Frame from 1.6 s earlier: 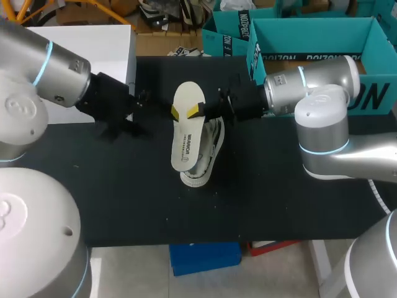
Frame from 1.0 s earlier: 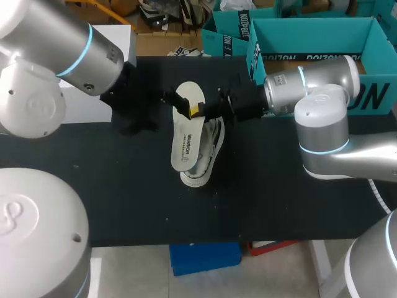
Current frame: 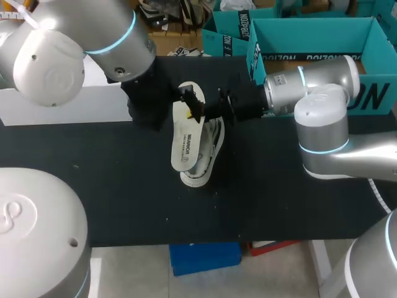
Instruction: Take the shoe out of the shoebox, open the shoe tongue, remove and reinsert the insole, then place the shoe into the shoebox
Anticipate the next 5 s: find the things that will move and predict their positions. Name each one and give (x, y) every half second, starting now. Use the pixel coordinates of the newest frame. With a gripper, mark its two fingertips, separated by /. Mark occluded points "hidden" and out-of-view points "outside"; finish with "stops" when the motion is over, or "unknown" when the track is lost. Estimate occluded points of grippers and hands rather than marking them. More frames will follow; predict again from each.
robot's left gripper: (199, 121)/(165, 128) (199, 115)/(164, 122) (199, 93)/(167, 99) (203, 71)/(172, 78) (205, 67)/(174, 73) (204, 80)/(172, 85) (201, 104)/(167, 108) (199, 121)/(164, 124) (190, 104)/(159, 116) (170, 105)/(151, 124) (162, 102)/(155, 126)

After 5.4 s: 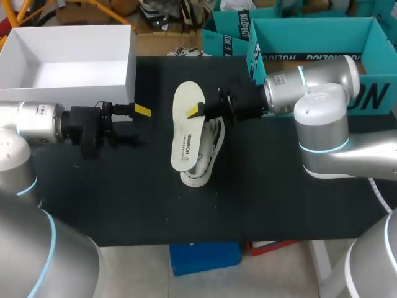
white insole: (188, 126) (188, 126) (188, 126) (188, 126) (188, 127) (189, 128) (172, 143) (157, 161) (149, 182) (153, 188) (168, 176)
robot's left gripper: (151, 114)/(151, 137) (155, 118)/(161, 138) (169, 117)/(173, 131) (181, 117)/(183, 125) (184, 120)/(185, 124) (187, 122)/(187, 123) (173, 133)/(173, 134) (157, 154)/(157, 155) (152, 173)/(152, 174) (154, 183)/(153, 183) (173, 171)/(172, 171)
robot's right gripper: (186, 116)/(186, 117) (186, 116)/(186, 117) (186, 116)/(186, 117) (186, 116)/(186, 117) (186, 116)/(186, 117) (187, 115)/(187, 117) (197, 101)/(208, 117) (214, 98)/(233, 117) (227, 111)/(251, 131) (234, 114)/(259, 134) (235, 113)/(260, 134)

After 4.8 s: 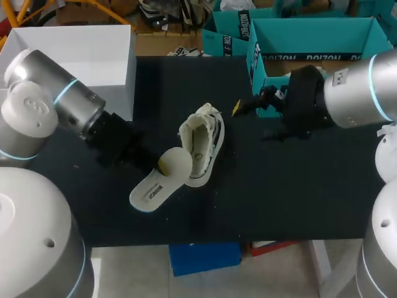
white insole: (162, 180) (178, 171) (184, 162) (191, 158) (194, 153) (193, 156) (194, 156) (195, 152) (197, 148) stops
robot's left gripper: (165, 174)/(164, 175) (181, 167)/(180, 168) (186, 159)/(185, 160) (193, 155)/(192, 155) (195, 149)/(194, 150) (202, 142)/(194, 151) (197, 149)/(188, 158) (191, 158)/(190, 160) (194, 154)/(193, 155) (199, 152)/(198, 153) (193, 154)/(192, 155)

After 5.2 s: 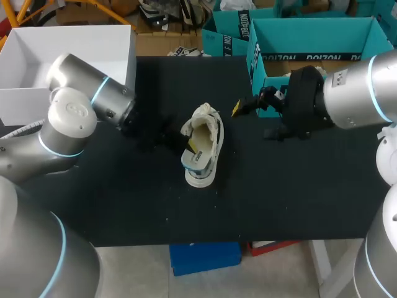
robot's left gripper: (196, 153)/(195, 154) (199, 149)/(198, 150) (204, 145)/(199, 150) (203, 148)/(189, 162) (199, 157)/(197, 159) (199, 154)/(197, 156) (203, 155)/(200, 157) (207, 138)/(189, 153) (192, 152)/(189, 153) (192, 160)/(192, 160) (192, 164)/(192, 164)

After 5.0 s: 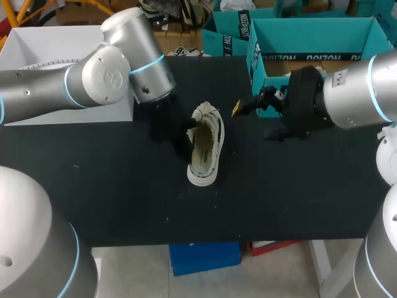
robot's left gripper: (192, 164)/(192, 164) (195, 159)/(195, 159) (197, 164)/(197, 164) (199, 171)/(199, 171) (200, 166)/(200, 166) (189, 137)/(189, 137) (179, 111)/(179, 111) (196, 124)/(196, 124) (192, 139)/(192, 139) (191, 113)/(191, 113) (206, 126)/(206, 126)

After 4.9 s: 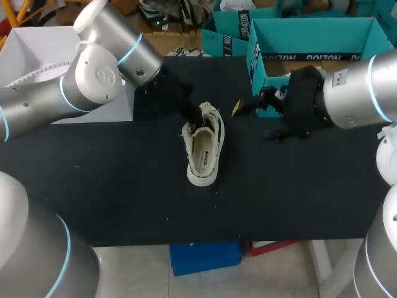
robot's left gripper: (204, 124)/(204, 124) (199, 137)/(199, 137) (180, 119)/(175, 121) (160, 101)/(135, 118) (151, 99)/(125, 121) (149, 91)/(129, 114) (132, 88)/(121, 110) (124, 93)/(117, 117) stops
robot's right gripper: (235, 113)/(260, 134) (235, 113)/(260, 134) (235, 113)/(260, 134) (235, 113)/(260, 134) (235, 113)/(260, 134) (235, 113)/(260, 134) (235, 113)/(260, 134) (235, 113)/(260, 134) (235, 113)/(260, 134) (235, 113)/(260, 134) (233, 99)/(263, 110)

